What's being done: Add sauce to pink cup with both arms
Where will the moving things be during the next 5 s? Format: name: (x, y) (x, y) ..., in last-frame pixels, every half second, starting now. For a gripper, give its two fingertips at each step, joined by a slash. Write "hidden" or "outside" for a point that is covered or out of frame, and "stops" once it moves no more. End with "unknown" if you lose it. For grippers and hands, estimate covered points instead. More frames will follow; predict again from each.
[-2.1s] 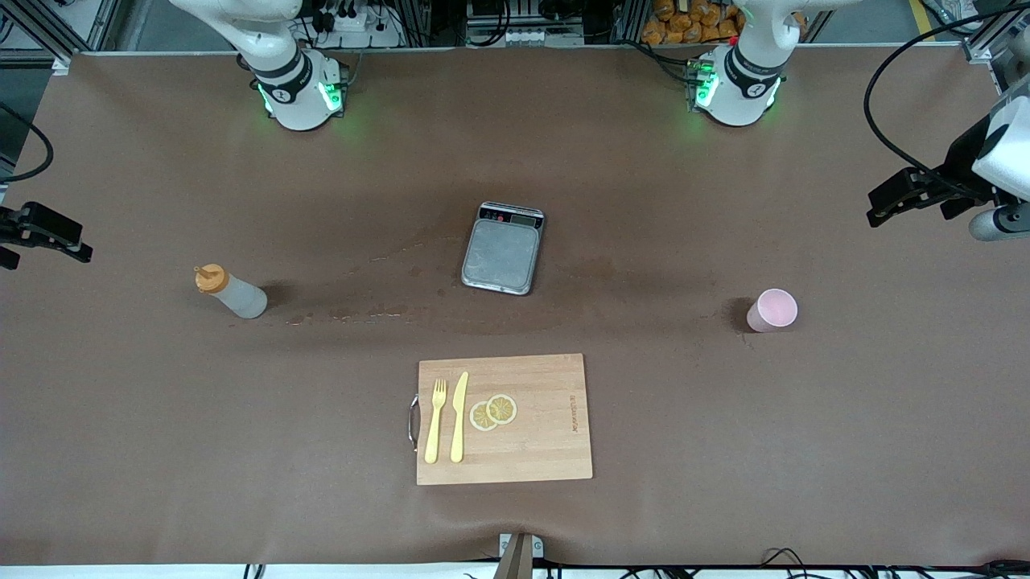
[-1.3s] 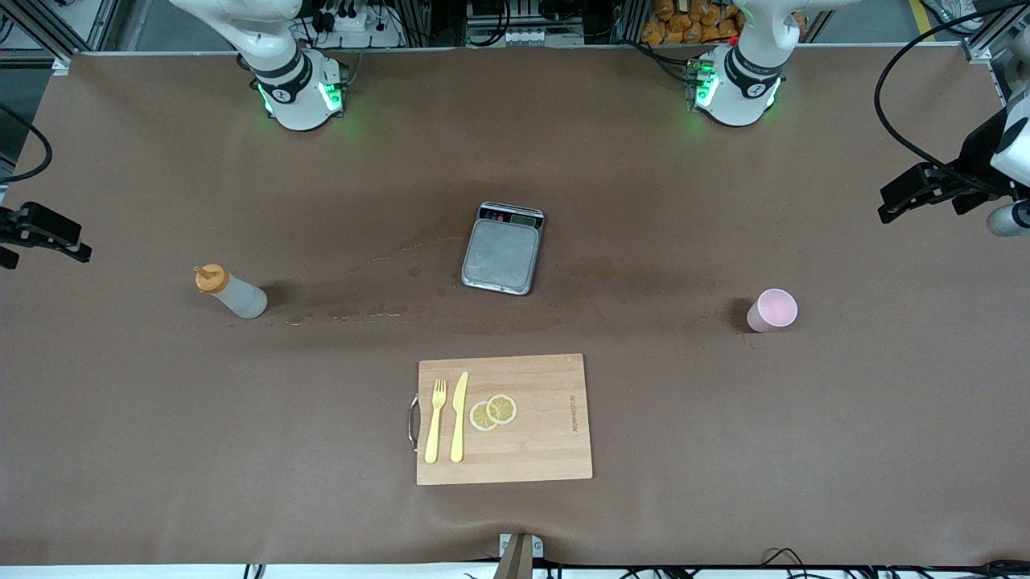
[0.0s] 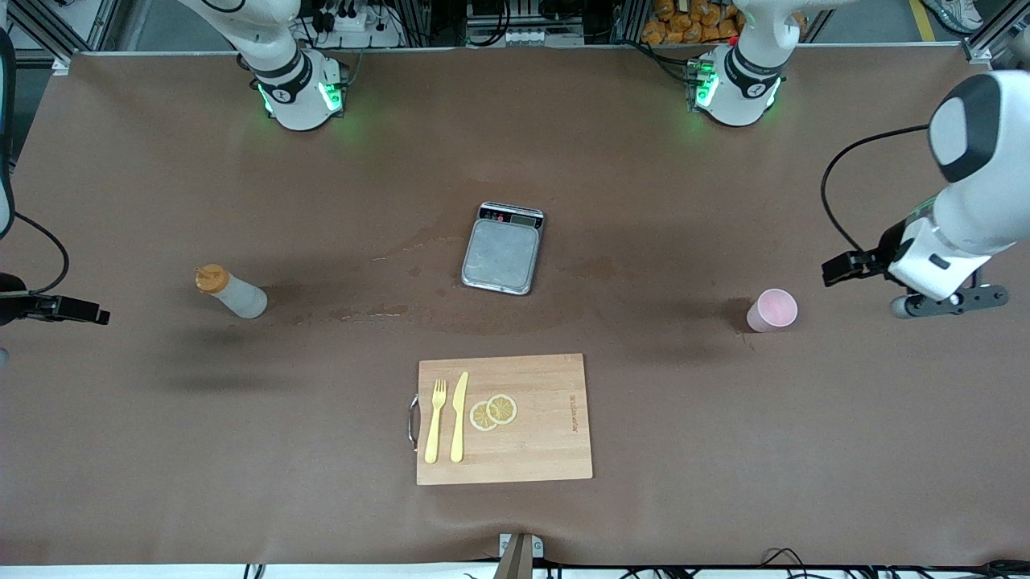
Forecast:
pink cup: (772, 310) (772, 310) (772, 310) (772, 310) (772, 310) (769, 313) (722, 308) (631, 281) (555, 253) (526, 247) (514, 249)
robot's left gripper: (827, 282)/(880, 275) (791, 296)/(838, 291) (783, 302)/(827, 296) (773, 311)/(814, 304) (776, 310)/(799, 306) (785, 314)/(787, 313) (746, 312)/(748, 311) (641, 280)/(643, 279) (563, 245)/(565, 245) (532, 243)/(533, 242) (516, 239)/(517, 239)
robot's right gripper: (54, 316)/(105, 319) (70, 308)/(111, 325) (101, 289)/(125, 318) (148, 278)/(151, 319) (171, 283)/(170, 325) (200, 282)/(201, 323) (216, 278)/(219, 318) (231, 277)/(237, 317) (240, 278)/(248, 316) (245, 285)/(250, 305) (242, 285)/(246, 302)

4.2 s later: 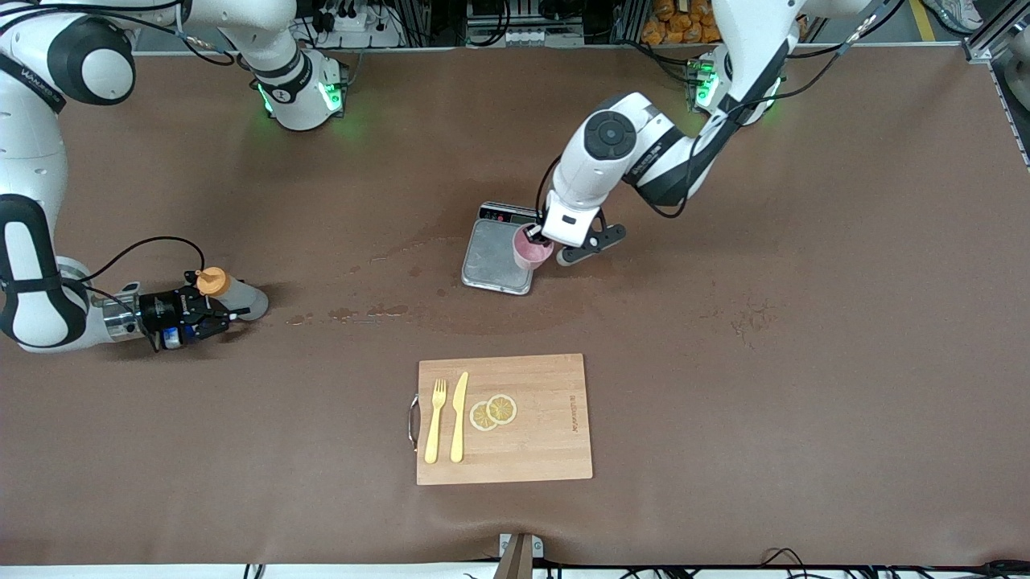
pink cup: (533, 246) (520, 248) (508, 250) (496, 253) stops
sauce bottle with orange cap: (233, 294) (229, 296) (224, 298) (219, 299) (251, 296) (282, 292) (317, 287) (370, 276) (413, 266) (419, 263) (420, 255)
robot's left gripper: (544, 240)/(546, 240) (521, 242)/(522, 241) (517, 241)/(519, 240) (507, 245)/(514, 241) (508, 261)/(541, 242) (575, 272)/(617, 245) (696, 300)/(750, 282) (801, 293)/(861, 281) (839, 271)/(903, 262) (857, 248)/(923, 243) (855, 244)/(921, 240)
robot's right gripper: (245, 283)/(250, 308) (245, 285)/(249, 304) (235, 284)/(239, 302) (233, 287)/(239, 306) (246, 281)/(255, 300) (275, 276)/(285, 296) (314, 270)/(322, 291) (354, 260)/(359, 281) (392, 248)/(394, 269) (393, 243)/(393, 263) (390, 228)/(388, 248)

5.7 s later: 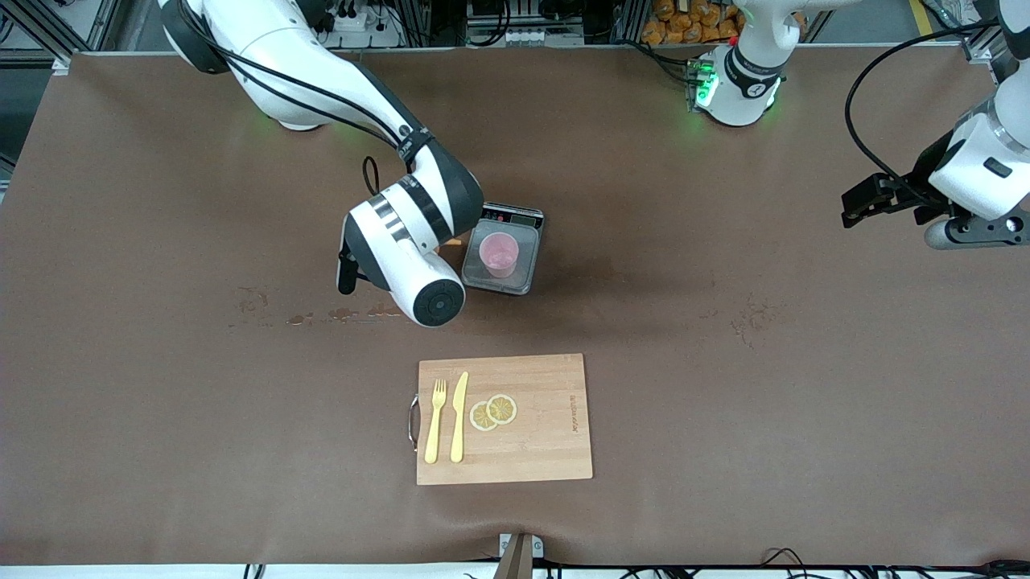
sauce bottle with orange cap: (427, 244) (424, 247) (418, 263) (422, 266) (362, 274) (275, 275) (229, 277) (207, 280) (219, 288) stops
robot's right gripper: (383, 220)/(380, 240) (381, 223)/(379, 241) (394, 243)/(393, 262) (398, 252)/(401, 271) (348, 262)/(355, 281) (275, 265)/(287, 284) (232, 265)/(244, 283) (217, 272)/(225, 288) (228, 280)/(235, 296) (229, 285)/(235, 301) (227, 281)/(236, 306)

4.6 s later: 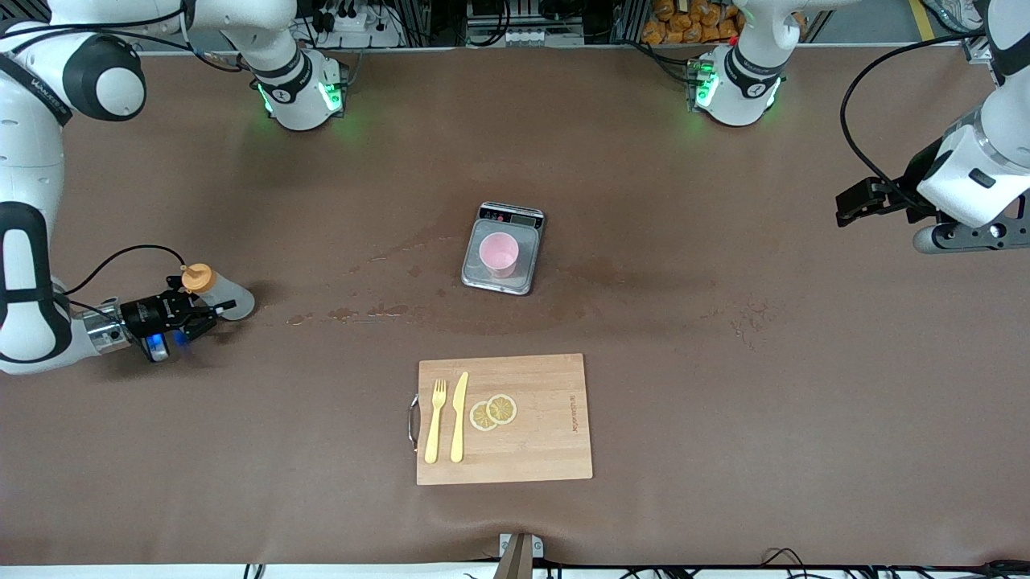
robot's right gripper: (229, 284)/(235, 301) (226, 280)/(236, 307) (215, 280)/(228, 316) (183, 284)/(197, 321) (148, 284)/(168, 319) (137, 281)/(168, 310) (151, 276)/(195, 298) (139, 288)/(192, 298) (127, 275)/(184, 275) (66, 277)/(134, 272) (58, 269)/(130, 264)

